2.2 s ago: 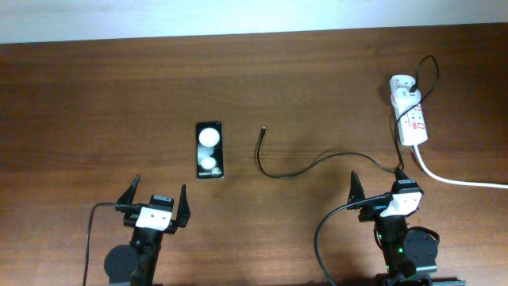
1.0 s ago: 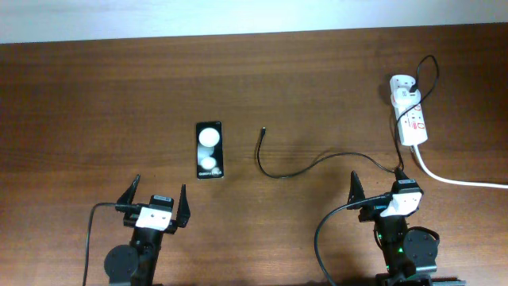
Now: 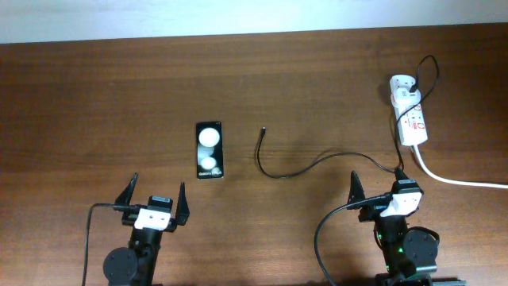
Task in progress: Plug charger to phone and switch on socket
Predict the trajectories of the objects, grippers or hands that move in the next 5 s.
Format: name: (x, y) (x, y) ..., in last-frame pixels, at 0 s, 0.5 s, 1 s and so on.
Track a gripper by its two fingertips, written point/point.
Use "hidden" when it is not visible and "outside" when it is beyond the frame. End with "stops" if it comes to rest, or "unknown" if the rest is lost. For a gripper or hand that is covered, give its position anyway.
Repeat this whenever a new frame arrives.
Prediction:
black Galaxy phone: (210, 150) (210, 150) (210, 150) (210, 150) (210, 150) (210, 150) (210, 150) (210, 150) (214, 144) (220, 135) (229, 132)
robot's left gripper: (138, 175)/(181, 183) (136, 170)/(180, 176) (158, 97)/(195, 107) (164, 96)/(198, 96) (191, 146)/(225, 141) (191, 156)/(225, 153) (193, 158)/(227, 155) (197, 156)/(223, 153) (200, 135)/(226, 131) (211, 136)/(235, 130) (220, 141)/(240, 129)

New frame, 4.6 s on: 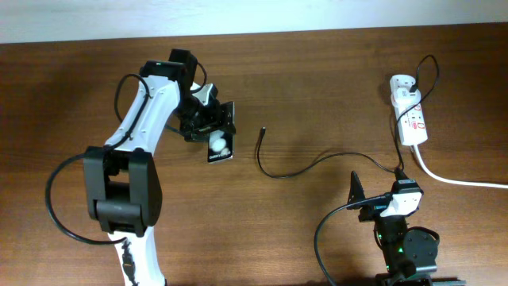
black Galaxy phone: (221, 133) (231, 132) (225, 121) (213, 110) (210, 108) stops
robot's left gripper: (211, 139)/(234, 132) (221, 142)/(240, 128) (231, 133)/(241, 106) (209, 122)/(210, 92) stops
robot's right gripper: (354, 172)/(395, 169) (354, 172)/(395, 169) (354, 172)/(395, 169) (354, 172)/(395, 169) (354, 172)/(395, 169) (354, 172)/(395, 169) (354, 172)/(395, 169) (355, 172)/(396, 169) (359, 171)/(402, 169) (392, 162)/(447, 159) (340, 132)/(381, 128)

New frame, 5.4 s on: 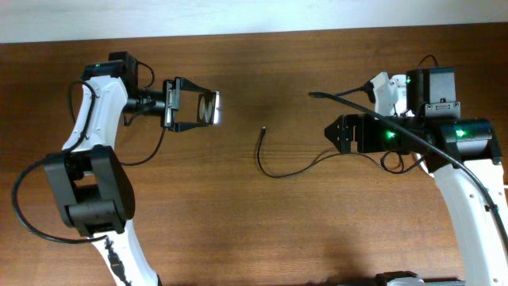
black Galaxy phone: (210, 108) (223, 119) (233, 128) (233, 128) (233, 128) (231, 127) (242, 128) (292, 122) (337, 109) (326, 81) (301, 71)
robot's left gripper: (209, 122)/(210, 93) (234, 134)/(240, 105) (230, 141)/(239, 114) (228, 141)/(237, 115) (228, 141)/(237, 115) (228, 140)/(237, 113) (227, 145)/(239, 108) (230, 122)/(243, 88) (244, 81)/(251, 54) (288, 70)/(295, 41) (300, 67)/(305, 49)
robot's right gripper: (326, 133)/(362, 130) (329, 121)/(356, 128) (249, 121)/(270, 127) (227, 131)/(244, 135) (230, 130)/(237, 132) (233, 129)/(233, 129) (234, 131)/(234, 131) (297, 117)/(298, 117) (342, 114)/(342, 114) (332, 89)/(332, 90) (299, 79)/(299, 79)

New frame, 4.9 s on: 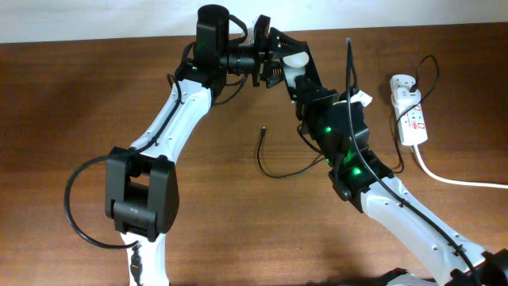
black Galaxy phone: (301, 71) (300, 67) (280, 57) (238, 47) (203, 43) (167, 41) (169, 43) (170, 43) (175, 45) (236, 59) (246, 60)
black charger cable: (357, 154) (357, 154) (357, 154) (357, 154) (357, 154) (357, 154) (357, 154) (357, 153) (354, 149) (354, 145) (341, 140)
robot's left gripper: (299, 68)/(305, 47) (301, 59)/(302, 57) (291, 54)/(291, 52) (231, 38)/(232, 37) (221, 38)/(221, 37) (170, 35)/(170, 34) (171, 36)/(171, 36) (171, 36)/(171, 36) (178, 38)/(178, 37) (238, 51)/(238, 50) (251, 52)/(251, 51)
robot's right gripper: (299, 80)/(299, 80) (298, 74)/(298, 75) (298, 65)/(295, 84) (278, 92)/(299, 113) (293, 132)/(325, 135) (258, 130)/(272, 133) (255, 142)/(263, 143) (260, 138)/(260, 138) (259, 124)/(259, 124) (270, 122)/(271, 122) (246, 122)/(246, 122)

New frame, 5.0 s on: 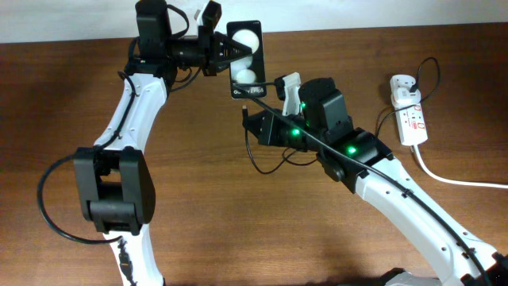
robot's right gripper: (246, 122)/(246, 122) (248, 116)/(249, 116) (248, 116)/(248, 116) (253, 112)/(253, 112) (253, 113)/(253, 113) (252, 113)/(252, 113) (252, 114)/(252, 114) (252, 114)/(252, 115) (254, 113)/(254, 113) stops

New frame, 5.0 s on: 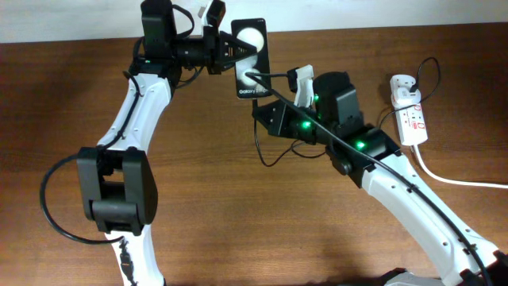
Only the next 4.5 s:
black Galaxy phone: (252, 59) (252, 58) (252, 59) (248, 79) (243, 100) (239, 120) (239, 124) (240, 128) (238, 133) (236, 134)
black charger cable: (344, 137) (344, 137) (344, 137) (341, 140) (338, 144) (335, 148) (335, 149) stops
robot's left gripper: (256, 52)/(256, 51) (256, 51)/(257, 51) (257, 52)/(257, 52) (260, 57)/(260, 57) (246, 103)/(247, 103) (240, 114)/(241, 114) (241, 117)/(241, 117) (242, 122)/(243, 121) (238, 125)/(239, 125) (238, 130)/(239, 130)
robot's right gripper: (256, 111)/(257, 111) (258, 109)/(258, 109) (259, 106)/(260, 106) (263, 124)/(283, 128) (269, 132)/(292, 136) stops

